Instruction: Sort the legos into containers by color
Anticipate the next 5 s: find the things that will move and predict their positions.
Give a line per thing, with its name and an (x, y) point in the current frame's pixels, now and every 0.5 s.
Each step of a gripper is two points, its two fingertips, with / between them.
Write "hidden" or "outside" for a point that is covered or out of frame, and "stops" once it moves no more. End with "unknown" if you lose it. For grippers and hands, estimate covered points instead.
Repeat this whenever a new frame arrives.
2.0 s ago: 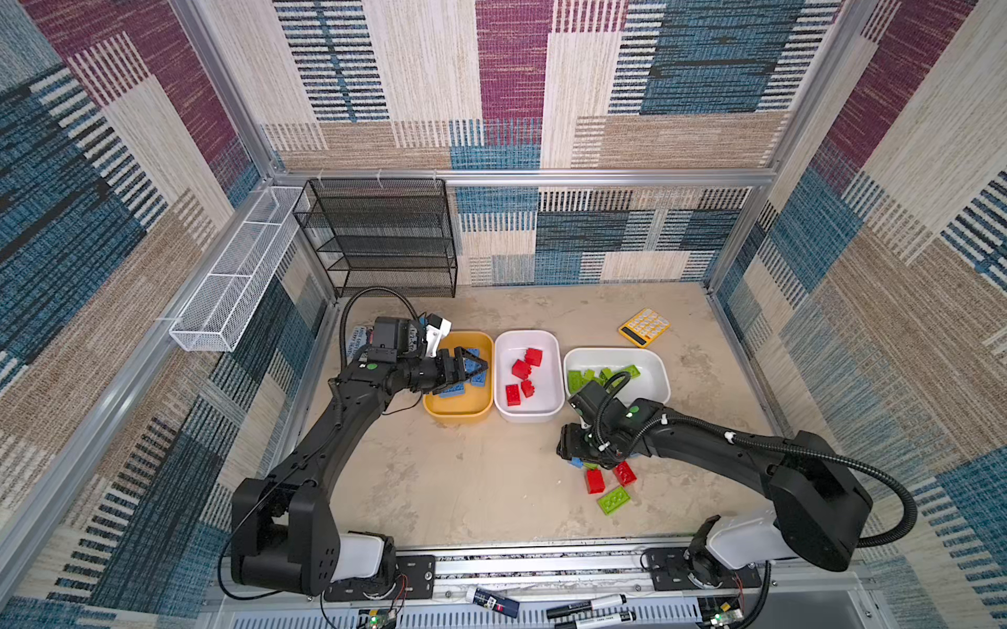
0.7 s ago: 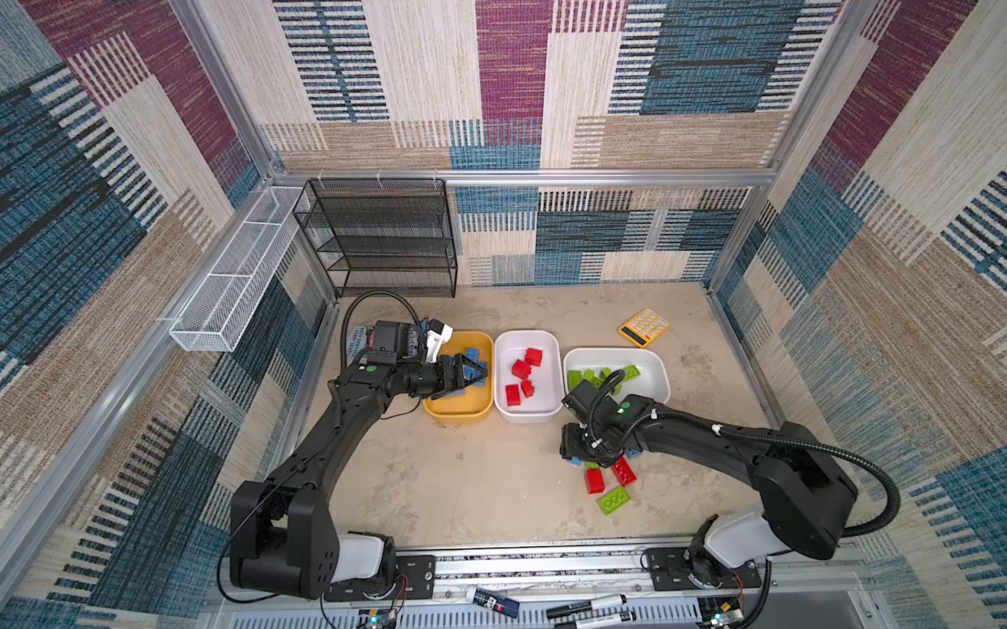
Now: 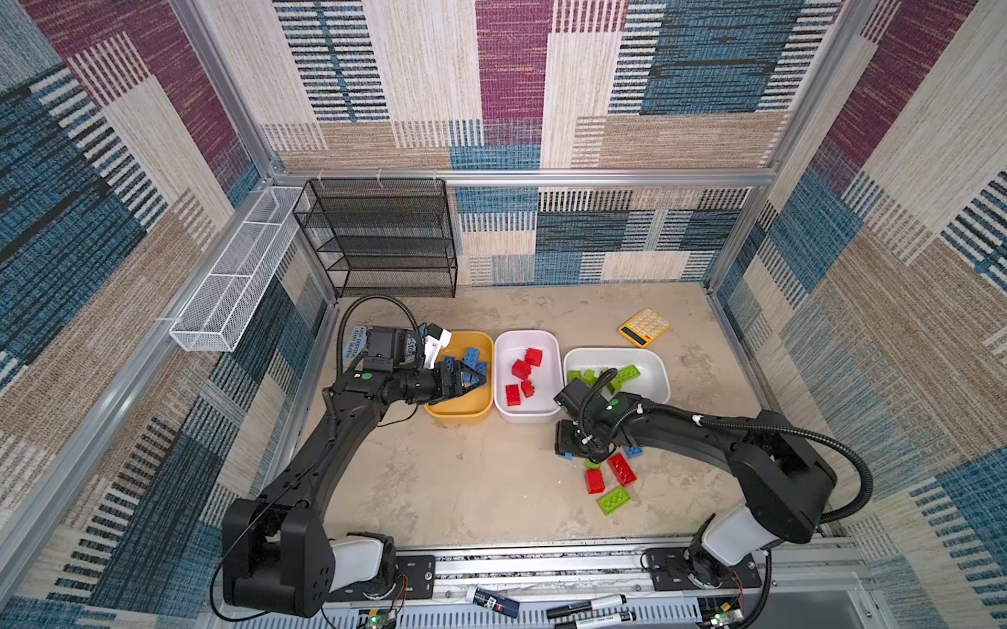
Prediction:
blue lego brick: (570, 453) (566, 450) (565, 436) (490, 400) (474, 399) stops
green lego brick: (595, 454) (595, 454) (595, 454) (595, 454) (595, 454) (595, 454) hidden hidden hidden hidden (612, 392)
robot's left gripper: (464, 387)/(485, 380) (463, 388)/(484, 381) (462, 386)/(484, 379) (441, 395)/(465, 386) (414, 407)/(442, 394) (427, 403)/(451, 390) (448, 398)/(468, 387) (454, 399)/(475, 389) stops
robot's right gripper: (556, 447)/(581, 450) (559, 442)/(578, 444) (556, 428)/(569, 428) (480, 387)/(491, 382) (457, 380)/(475, 371) (511, 391)/(534, 381) (575, 447)/(602, 453) (580, 459)/(605, 468) (586, 454)/(600, 458) (591, 406)/(604, 409) (609, 376)/(622, 377)

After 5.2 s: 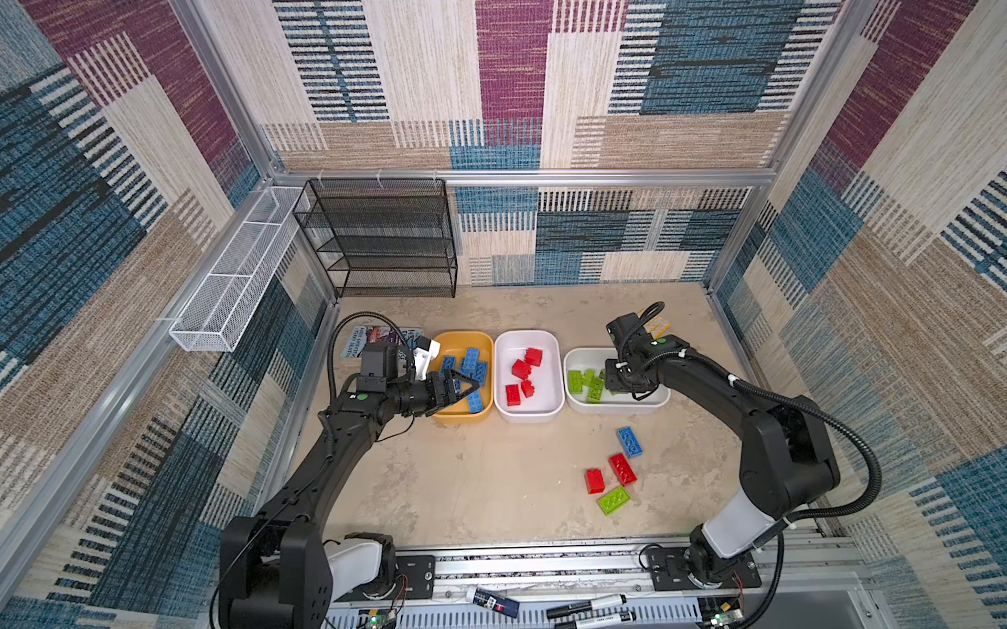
short red lego brick: (595, 480) (595, 480) (595, 480) (595, 480) hidden hidden hidden (541, 373) stops
long red lego brick: (622, 469) (622, 469) (622, 469) hidden (622, 469) (622, 469) (622, 469) (622, 469) (622, 469) (622, 470) (608, 445)
robot's right gripper: (613, 382)/(627, 383) (599, 374)/(622, 373) (574, 457)/(605, 457) (585, 485)/(611, 485) (579, 467)/(593, 466) (545, 379)/(558, 378) (535, 370)/(548, 368) (540, 363)/(567, 359) (598, 439)/(629, 441) (606, 472)/(637, 475) (609, 467)/(621, 467)

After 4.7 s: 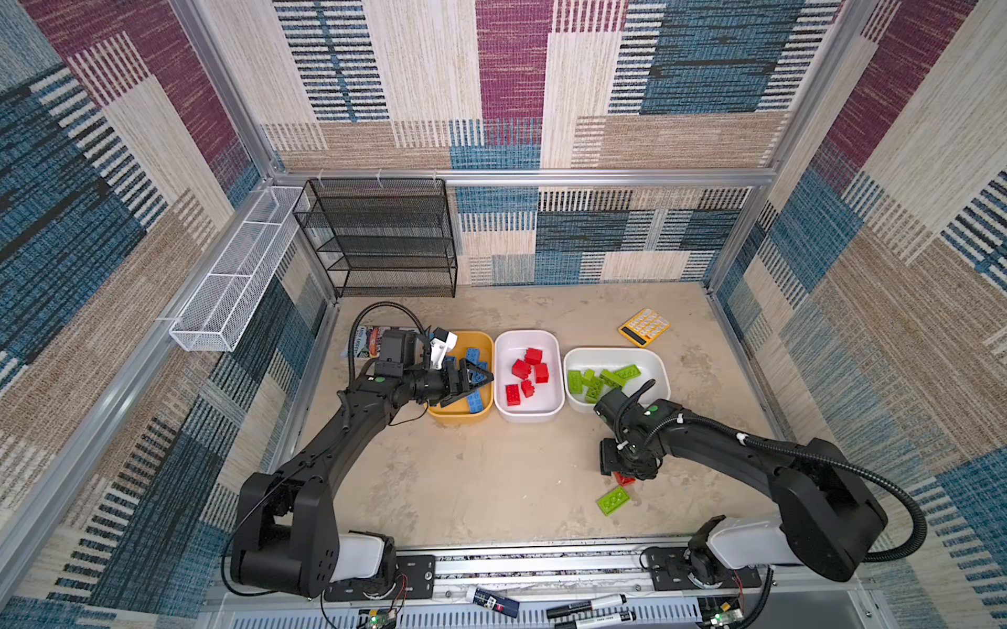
long red lego brick: (622, 470) (601, 433) (573, 404) (547, 394) stops
blue lego brick: hidden (629, 442) (629, 442) (629, 442) (629, 442) (629, 442) (629, 442) (628, 442) (540, 392) (463, 376) (446, 398)
robot's left gripper: (475, 388)/(492, 378) (474, 391)/(492, 380) (471, 384)/(489, 373) (466, 389)/(486, 379) (466, 391)/(485, 380) (474, 386)/(491, 376) (473, 386)/(490, 376) (470, 387)/(489, 377) (452, 375)/(471, 362) (398, 393)/(423, 373) (396, 400)/(421, 380)
robot's right gripper: (604, 470)/(632, 473) (603, 453)/(616, 453) (549, 378)/(561, 377) (538, 391)/(550, 390) (546, 375)/(570, 373) (601, 429)/(634, 432) (618, 442)/(647, 446) (621, 437)/(634, 438) (564, 385)/(576, 385) (457, 377)/(466, 372) (447, 390)/(464, 378)

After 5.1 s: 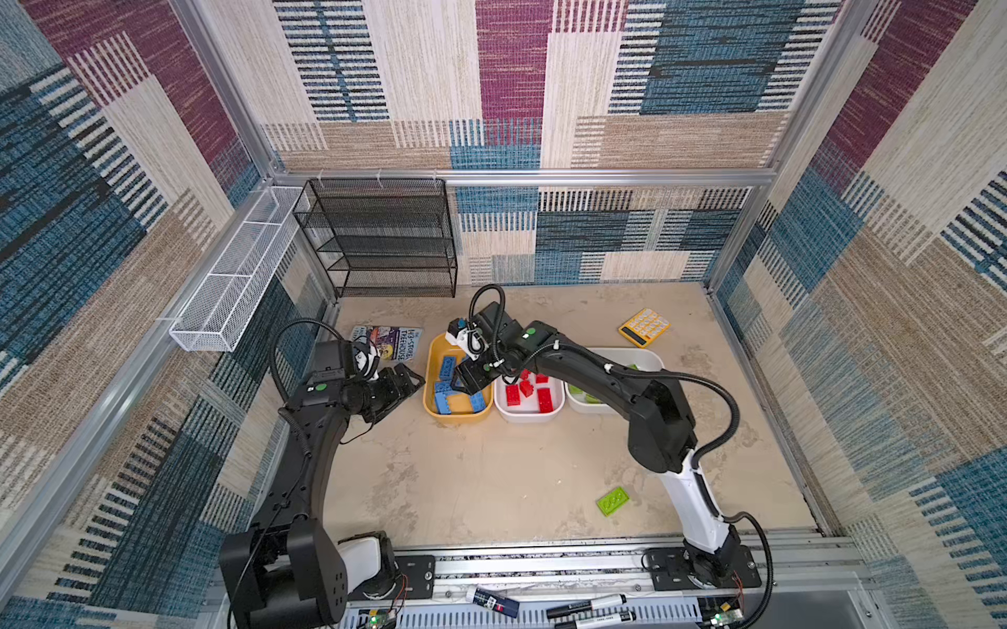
green lego brick: (612, 500) (612, 500) (612, 500) (612, 500) (612, 500) (612, 464) (625, 401) (632, 392) stops
robot's left gripper: (400, 401)/(424, 381) (437, 391)/(456, 377) (468, 382)/(486, 373) (474, 374)/(491, 367) (473, 388)/(490, 382) (472, 398)/(489, 392) (472, 399)/(489, 394) (468, 402)/(487, 398) (441, 389)/(468, 387) (367, 405)/(406, 399) (376, 384)/(414, 381)
robot's right gripper: (453, 385)/(471, 372) (539, 416)/(569, 411) (601, 478)/(634, 499) (603, 497)/(629, 523) (606, 493)/(625, 512) (608, 489)/(619, 497) (619, 379)/(632, 386) (625, 386)/(637, 392) (622, 351)/(656, 362) (655, 359)/(693, 370) (648, 372)/(688, 373)

